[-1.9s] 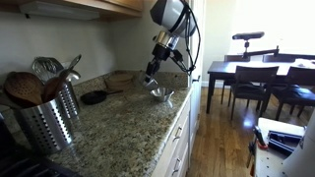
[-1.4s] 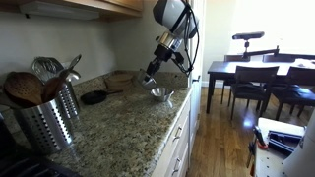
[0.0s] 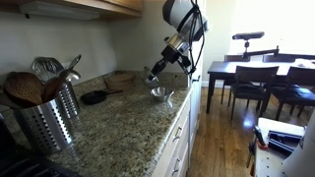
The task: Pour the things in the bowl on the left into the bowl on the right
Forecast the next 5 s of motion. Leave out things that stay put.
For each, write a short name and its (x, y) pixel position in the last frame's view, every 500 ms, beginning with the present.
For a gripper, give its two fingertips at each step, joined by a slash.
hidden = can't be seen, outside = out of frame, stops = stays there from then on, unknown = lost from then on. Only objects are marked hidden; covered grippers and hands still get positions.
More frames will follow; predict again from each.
steel bowl: (150, 78) (149, 76) (149, 73) (149, 74) (150, 74) (150, 73) (150, 71) (151, 72) (153, 71) stops
gripper: (150, 80)/(150, 80) (150, 78)/(150, 78) (150, 76)/(150, 76) (150, 77)/(150, 77) (151, 78)/(151, 78) (152, 77)/(151, 77) (152, 76)/(152, 76) (153, 77)/(152, 77) (156, 78)/(155, 78) stops

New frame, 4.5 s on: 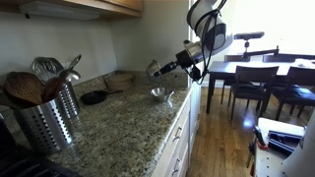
steel bowl: (154, 71) (154, 69) (154, 68) (155, 66) (155, 67) (156, 68) (157, 67) (157, 66) (157, 66) (154, 69) (145, 74)
gripper: (156, 76)/(155, 77) (156, 76)/(156, 76) (156, 73)/(156, 73) (156, 72)/(156, 72) (156, 73)/(156, 73) (157, 74)/(157, 74) (159, 74)/(159, 74) (158, 71)/(158, 72) (158, 72)/(158, 72) (156, 75)/(156, 75) (148, 79)/(147, 79)

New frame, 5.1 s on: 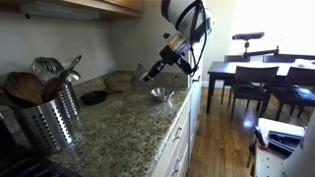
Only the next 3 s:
steel bowl: (143, 75) (140, 90) (135, 98) (130, 105) (128, 113) (129, 115) (129, 117)
gripper: (145, 81)/(145, 81) (143, 95)/(143, 95) (138, 101)/(138, 101) (132, 107)/(132, 108) (130, 113)/(130, 114) (127, 114)/(127, 120) (125, 112)/(125, 122)

